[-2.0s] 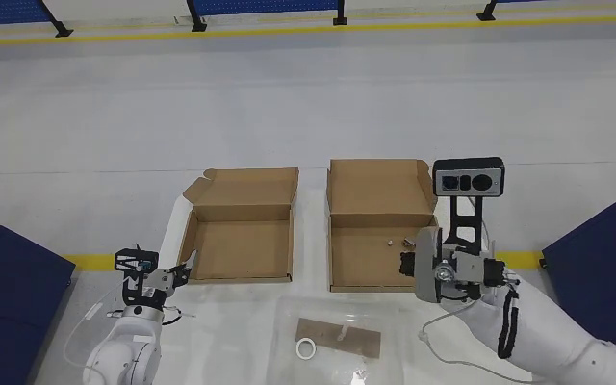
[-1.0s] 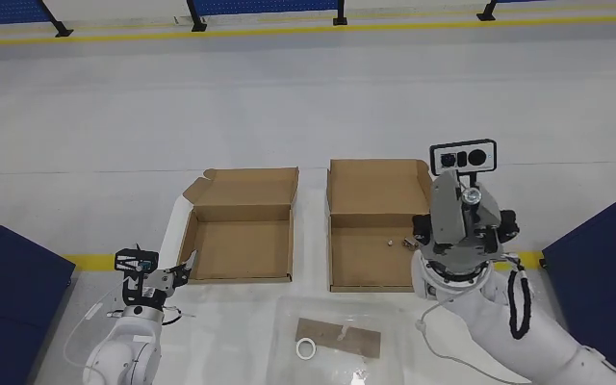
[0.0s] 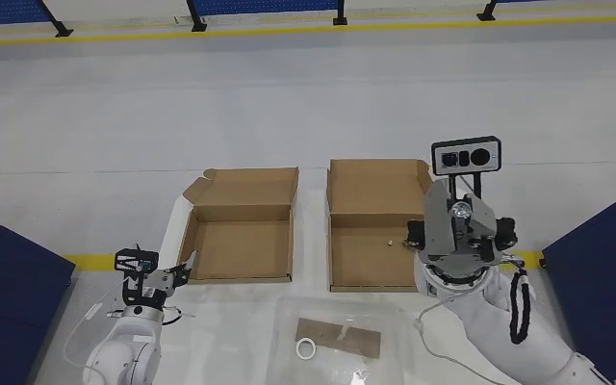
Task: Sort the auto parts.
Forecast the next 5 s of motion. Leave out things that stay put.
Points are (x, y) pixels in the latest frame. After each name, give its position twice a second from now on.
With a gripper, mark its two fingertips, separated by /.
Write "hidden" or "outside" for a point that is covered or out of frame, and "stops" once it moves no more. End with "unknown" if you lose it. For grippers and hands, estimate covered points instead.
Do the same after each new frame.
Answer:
small metal nut: (461, 211) (455, 220) (450, 229) (420, 238) (398, 250) (377, 260) (356, 269) (358, 256) (361, 239) (359, 241) hidden
robot's right gripper: (466, 205)/(460, 205) (428, 225)/(422, 226) (454, 222)/(448, 222) (425, 229)/(420, 229) (398, 249)/(395, 248) (367, 252)/(366, 251) (356, 264)/(356, 264) (358, 253)/(359, 253) (358, 239)/(360, 238) (357, 240)/(359, 239) (374, 238)/(376, 237)

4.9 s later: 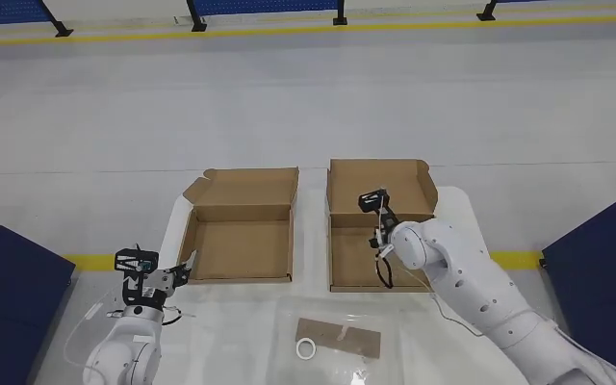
robot's right gripper: (374, 237)/(375, 237) (374, 241)/(375, 240) (374, 242)/(376, 242) (374, 240)/(375, 240) (373, 241)/(375, 240) (364, 241)/(384, 237) (352, 236)/(401, 227) (362, 256)/(398, 241) (408, 284)/(411, 261) (418, 293)/(412, 268) (418, 293)/(412, 268)

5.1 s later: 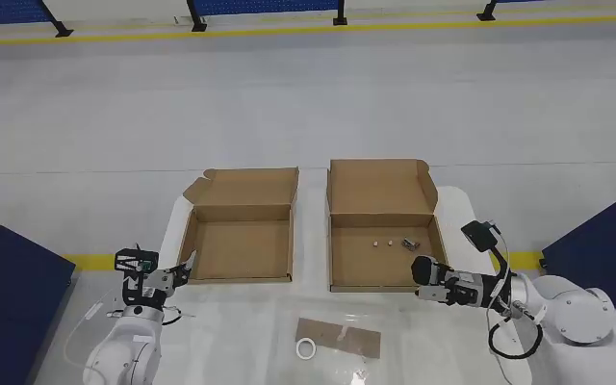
robot's left gripper: (140, 244)/(201, 251) (175, 237)/(233, 260) (230, 242)/(273, 292) (257, 251)/(286, 312) (298, 278)/(314, 346) (307, 310)/(317, 380) (309, 318)/outside (312, 321)/outside (315, 320)/(316, 383) (310, 318)/(312, 381) (307, 312)/(311, 373)

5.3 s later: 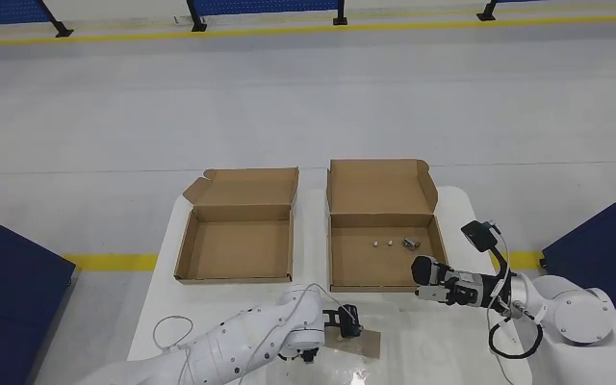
silver metal ring: hidden (305, 348) (305, 348) (305, 348) (306, 349) (310, 349) (320, 345) (332, 336) (335, 330) (336, 322) (340, 307)
robot's left gripper: (307, 310)/(311, 368) (304, 318)/(307, 355) (303, 325)/(304, 349) (307, 333)/(308, 353) (308, 336)/(309, 354) (309, 340)/(309, 342) (323, 335)/(323, 337) (338, 329)/(338, 331) (337, 327)/(337, 328) (346, 307)/(346, 309) (347, 294)/(347, 296)

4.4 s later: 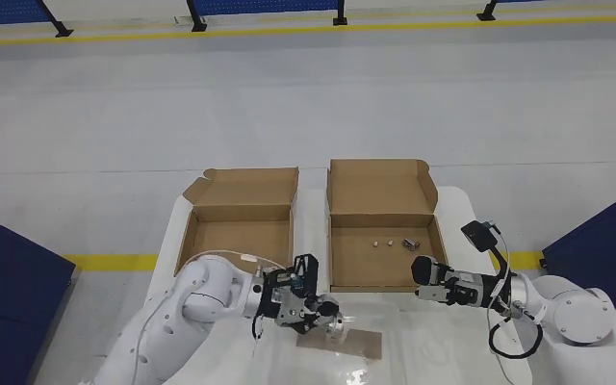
silver metal ring: (335, 325) (339, 310) (331, 299) (320, 289) (315, 282) (299, 283) (265, 270) (238, 253) (242, 263) (254, 279) (210, 258)
robot's left gripper: (340, 316)/(340, 318) (349, 297)/(349, 299) (338, 281)/(337, 283) (319, 266)/(319, 268) (320, 266)/(320, 269) (303, 265)/(302, 268) (289, 258)/(288, 262) (255, 231)/(254, 234) (234, 226)/(232, 229) (271, 256)/(270, 260) (233, 233)/(231, 237)

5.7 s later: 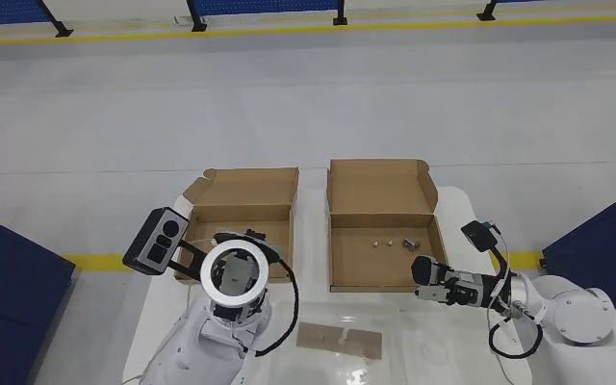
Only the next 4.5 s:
silver metal ring: (234, 272) (226, 269) (228, 267) (246, 264) (289, 269) (296, 273) (317, 266) (317, 257) (294, 258) (280, 249)
robot's left gripper: (249, 247)/(247, 251) (241, 242)/(240, 246) (241, 242)/(239, 246) (274, 237)/(273, 240) (296, 250)/(296, 253) (303, 255)/(303, 258) (327, 251)/(328, 253) (317, 245)/(318, 246) (293, 250)/(294, 251) (278, 244)/(279, 244)

